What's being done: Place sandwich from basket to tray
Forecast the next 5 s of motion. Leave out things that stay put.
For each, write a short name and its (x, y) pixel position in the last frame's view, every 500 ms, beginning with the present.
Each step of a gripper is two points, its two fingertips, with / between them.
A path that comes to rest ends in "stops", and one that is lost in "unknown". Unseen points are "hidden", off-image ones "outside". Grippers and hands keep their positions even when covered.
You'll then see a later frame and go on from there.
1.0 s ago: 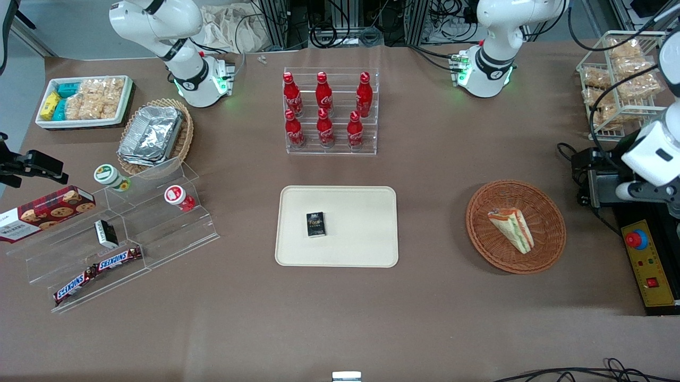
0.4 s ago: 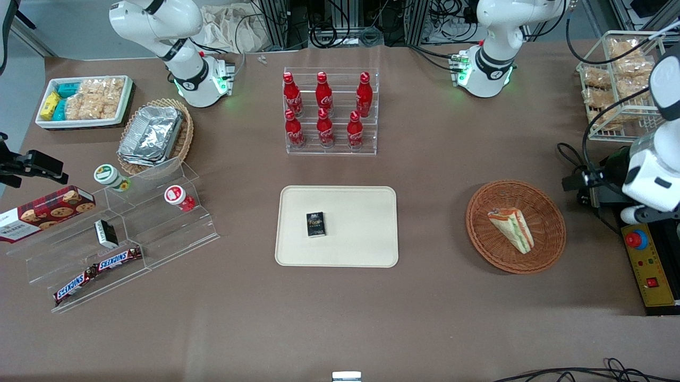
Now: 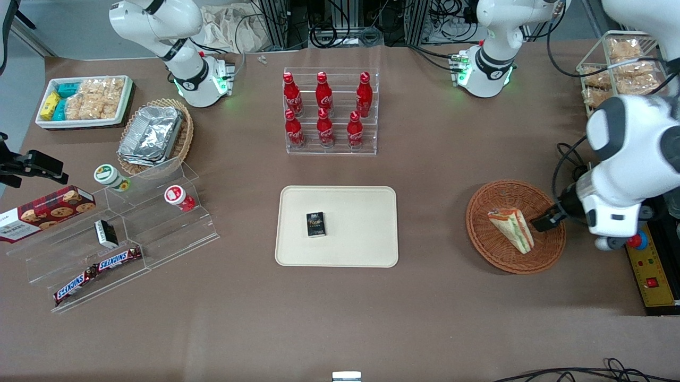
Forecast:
wrapped triangular sandwich: (513, 228) (513, 228) (513, 228) (513, 230) (513, 232) (506, 227) hidden hidden hidden hidden (378, 215)
gripper: (539, 229)/(561, 208) (519, 239)/(539, 219) (513, 237)/(532, 218) (506, 236)/(524, 218) (512, 234)/(519, 227) (506, 224)/(511, 221) (406, 213)/(411, 212) (382, 214)/(387, 214) (369, 212)/(387, 211) (394, 229)/(426, 222) (477, 203)/(516, 200)

